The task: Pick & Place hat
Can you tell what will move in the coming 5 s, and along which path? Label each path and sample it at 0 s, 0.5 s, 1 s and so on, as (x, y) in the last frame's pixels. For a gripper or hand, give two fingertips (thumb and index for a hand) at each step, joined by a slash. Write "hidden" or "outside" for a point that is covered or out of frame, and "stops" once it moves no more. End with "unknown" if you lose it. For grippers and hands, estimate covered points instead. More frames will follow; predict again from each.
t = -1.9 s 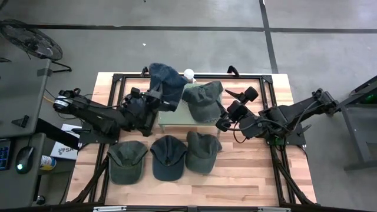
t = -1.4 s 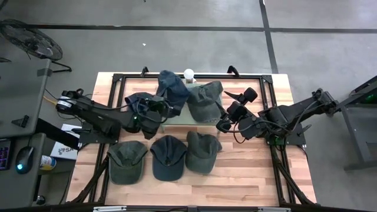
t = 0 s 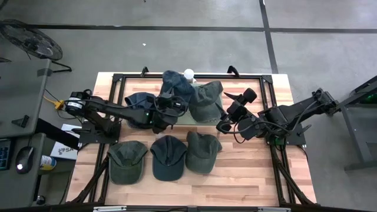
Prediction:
robot's left gripper: (173, 86)/(173, 86) (177, 88)/(177, 88) (178, 90)/(178, 90) (175, 92)/(175, 92) (174, 93)/(174, 93) (174, 93)/(174, 93) (177, 92)/(178, 93) (175, 89)/(182, 92) (178, 102)/(179, 106) (157, 112)/(158, 117) (152, 118)/(154, 124)
robot's right gripper: (216, 103)/(223, 94) (216, 106)/(223, 96) (216, 106)/(223, 96) (216, 106)/(223, 96) (215, 107)/(223, 97) (216, 107)/(223, 98) (215, 107)/(222, 98) (215, 111)/(221, 101) (216, 119)/(220, 109) (215, 121)/(219, 111) (211, 141)/(212, 130)

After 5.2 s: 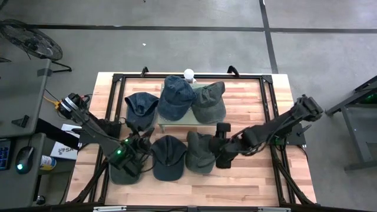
green cap: (203, 152) (203, 152) (203, 152) (203, 152) (204, 155) (209, 161) (222, 163) (232, 153) (239, 138) (241, 120) (223, 104)
robot's right gripper: (211, 151)/(211, 140) (205, 158)/(204, 149) (203, 160)/(203, 150) (202, 161)/(203, 154) (205, 162)/(205, 162) (211, 169)/(211, 169) (224, 169)/(224, 169) (241, 161)/(241, 161) (245, 146)/(245, 146) (246, 125)/(246, 125) (231, 108)/(231, 108)

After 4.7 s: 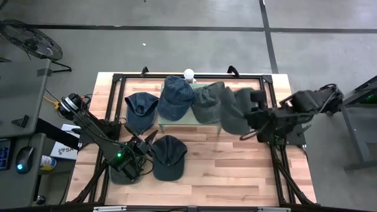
green cap: (239, 111) (213, 100) (207, 100) stops
bystander's hand: outside outside outside outside outside outside (41, 4)/(38, 8) (38, 10)/(37, 16) (53, 8)/(53, 14) outside outside
robot's left gripper: (153, 124)/(158, 130) (154, 124)/(158, 130) (154, 125)/(158, 131) (154, 125)/(158, 131) (154, 125)/(158, 131) (154, 125)/(158, 131) (154, 125)/(158, 131) (154, 125)/(158, 131) (154, 126)/(158, 132) (152, 133)/(155, 139) (144, 133)/(149, 137)
robot's right gripper: (243, 116)/(243, 116) (224, 105)/(224, 105) (213, 102)/(213, 102) (212, 104)/(212, 104) (213, 104)/(213, 104) (213, 102)/(212, 101) (213, 103)/(211, 96) (219, 99)/(218, 90) (225, 122)/(223, 113) (225, 137)/(224, 128) (222, 139)/(223, 129)

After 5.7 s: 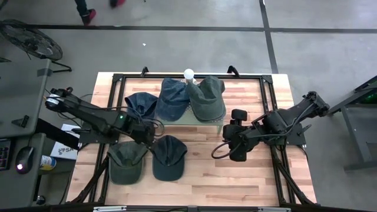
dark teal cap: (168, 158) (168, 158) (168, 158) (169, 161) (166, 165) (167, 166) (175, 169) (180, 171) (182, 164) (181, 160) (181, 157)
robot's left gripper: (147, 142)/(152, 145) (151, 145)/(155, 148) (151, 149)/(156, 150) (154, 152)/(154, 152) (154, 158)/(154, 158) (155, 163)/(155, 164) (157, 169)/(157, 169) (160, 170)/(159, 170) (162, 161)/(162, 161) (162, 156)/(162, 156) (162, 153)/(162, 153)
robot's right gripper: (223, 141)/(224, 131) (224, 142)/(224, 132) (224, 142)/(224, 133) (227, 146)/(227, 136) (229, 148)/(230, 139) (228, 147)/(229, 138) (221, 152)/(220, 142) (210, 157)/(209, 148) (201, 161)/(200, 151) (204, 163)/(204, 153) (200, 156)/(201, 146)

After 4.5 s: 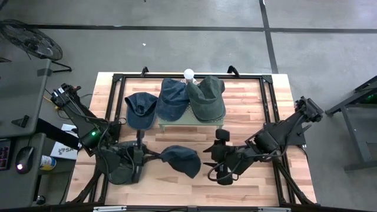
dark teal cap: (181, 160) (181, 157) (182, 156) (184, 159) (187, 168) (191, 177) (194, 183) (194, 179) (194, 175) stops
robot's left gripper: (162, 156)/(162, 156) (162, 153)/(162, 153) (163, 153)/(163, 154) (163, 154)/(163, 154) (163, 150)/(163, 152) (163, 143)/(164, 155) (167, 151)/(167, 164) (186, 154)/(185, 166) (192, 155)/(190, 167) (195, 158)/(192, 172) (195, 164)/(193, 170)
robot's right gripper: (204, 163)/(204, 153) (200, 156)/(201, 146) (195, 156)/(196, 146) (194, 154)/(195, 148) (195, 152)/(195, 152) (197, 152)/(197, 152) (203, 172)/(203, 172) (198, 169)/(198, 169) (197, 162)/(197, 162) stops

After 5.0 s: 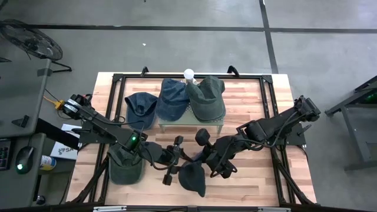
dark teal cap: (193, 175) (192, 175) (192, 161) (188, 150) (171, 116) (170, 101) (170, 99) (170, 96) (171, 99) (171, 101) (171, 102)
robot's left gripper: (195, 164)/(193, 170) (194, 166)/(194, 166) (193, 160)/(193, 160) (185, 140)/(185, 140) (163, 108)/(163, 108) (160, 90)/(160, 90) (161, 83)/(161, 83) (164, 79)/(164, 79) (171, 86)/(171, 86) (175, 90)/(175, 90) (174, 90)/(176, 91)
robot's right gripper: (195, 162)/(195, 162) (195, 160)/(195, 160) (198, 151)/(195, 142) (210, 134)/(211, 124) (214, 128)/(217, 118) stops

